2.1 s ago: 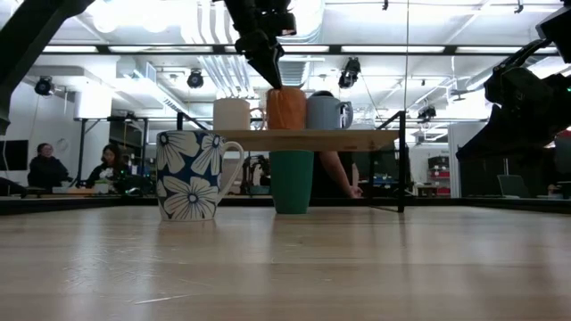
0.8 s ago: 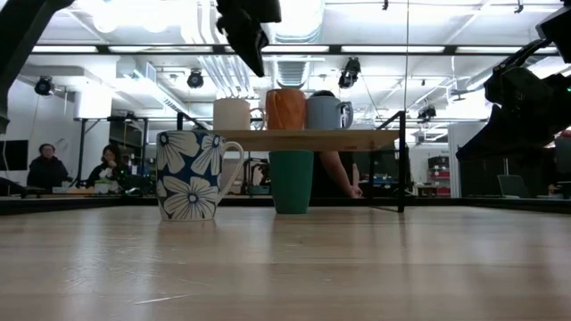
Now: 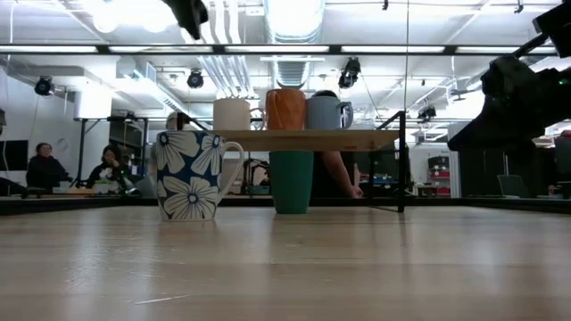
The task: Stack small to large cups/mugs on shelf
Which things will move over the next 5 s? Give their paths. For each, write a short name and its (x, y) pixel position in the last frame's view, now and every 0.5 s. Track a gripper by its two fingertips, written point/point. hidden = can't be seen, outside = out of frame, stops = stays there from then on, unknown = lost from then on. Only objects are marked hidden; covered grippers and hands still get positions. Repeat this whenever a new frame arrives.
robot's left gripper: (200, 37)/(198, 35) (171, 49)/(169, 45) (140, 73)/(138, 70) (136, 67)/(134, 63) (111, 68)/(109, 64) (89, 84)/(87, 81) (112, 68)/(110, 64) (135, 71)/(133, 66) (113, 64)/(111, 59) (102, 81)/(100, 76) (102, 79)/(99, 74)
robot's right gripper: (449, 146)/(449, 147) (428, 113)/(429, 115) (398, 105)/(399, 107) (376, 96)/(378, 98) (370, 90)/(372, 92) (362, 64)/(364, 67) (353, 39)/(355, 41) (324, 34)/(326, 37) (301, 25)/(303, 27) (320, 56)/(322, 59) (333, 84)/(333, 86)

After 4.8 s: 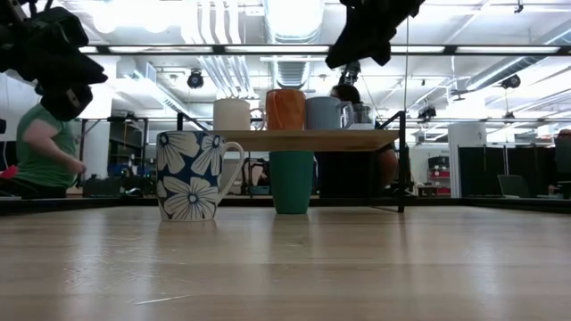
robot's right gripper: (327, 64)/(328, 66) (327, 102)/(328, 105) (311, 108)/(312, 111) (310, 131)/(311, 132) (305, 129)/(305, 128) (305, 132)/(303, 131) (303, 142)/(301, 141) (304, 143)/(301, 141) (301, 144)/(299, 141) (297, 142)/(295, 139) (296, 143)/(294, 141)

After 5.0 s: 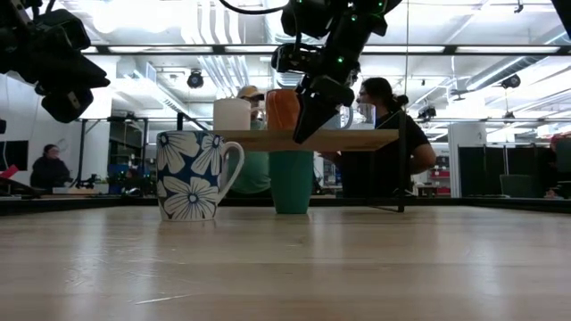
robot's right gripper: (296, 143)/(294, 141) (296, 154)/(294, 151) (296, 156)/(295, 154) (296, 156)/(295, 154) (295, 156)/(295, 154) (296, 156)/(295, 155) (296, 156)/(295, 156) (296, 157)/(296, 156) (299, 159)/(298, 159) (298, 159)/(298, 159) (294, 155)/(294, 155)

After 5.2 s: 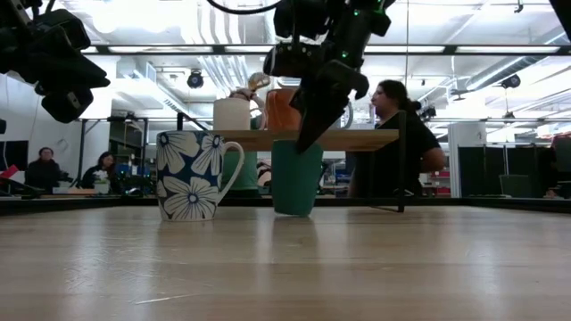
tall green cup: (296, 177) (292, 145) (287, 114) (285, 81) (286, 70) (305, 84) (316, 93) (319, 96) (320, 98) stops
robot's right gripper: (297, 151)/(297, 151) (296, 133)/(296, 133) (291, 86)/(291, 86) (291, 28)/(291, 28) (291, 41)/(291, 41) (305, 58)/(305, 58) (317, 68)/(317, 68) (324, 77)/(324, 77) (322, 77)/(322, 77) stops

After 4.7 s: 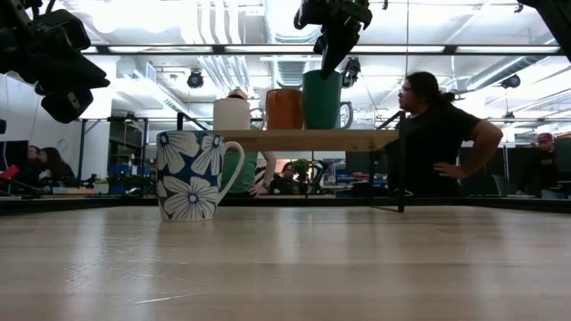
robot's left gripper: (104, 84)/(102, 80) (104, 84)/(102, 80) (104, 84)/(102, 80) (104, 84)/(102, 80) (104, 84)/(102, 80) (104, 84)/(102, 80) (104, 84)/(102, 80) (104, 84)/(102, 80) (104, 84)/(102, 80) (103, 97)/(102, 92) (115, 91)/(113, 86)
robot's right gripper: (323, 78)/(323, 78) (323, 82)/(323, 82) (322, 83)/(322, 83) (322, 83)/(322, 83) (320, 83)/(320, 83) (320, 84)/(320, 84) (318, 83)/(317, 84) (318, 81)/(317, 83) (307, 54)/(306, 56) (286, 4)/(285, 7) (271, 44)/(271, 44)

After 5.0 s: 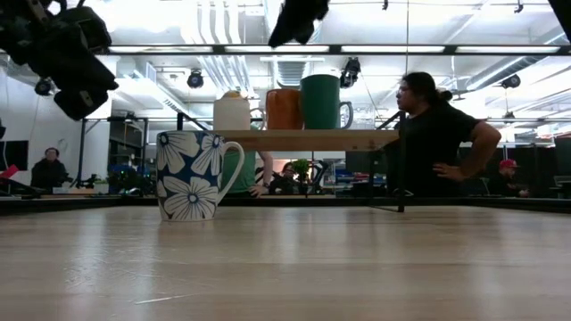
blue mug with white flowers: (194, 175) (194, 175) (194, 175) (194, 175) (194, 175) (194, 175) (194, 175) (194, 175) (173, 175) (166, 175) (166, 175)
robot's left gripper: (115, 91)/(113, 86) (108, 92)/(106, 88) (109, 97)/(107, 93) (109, 92)/(107, 87) (109, 93)/(107, 89) (110, 86)/(108, 82) (111, 87)/(109, 83) (111, 86)/(109, 82) (111, 86)/(109, 82) (102, 98)/(100, 93) (97, 121)/(95, 117)
robot's right gripper: (271, 44)/(271, 44) (275, 55)/(275, 55) (282, 35)/(282, 35) (281, 93)/(281, 93) (281, 101)/(281, 101) (266, 118)/(266, 118) (252, 129)/(252, 129) (249, 137)/(249, 137) (226, 146)/(226, 146) (217, 139)/(217, 139) (224, 145)/(224, 145)

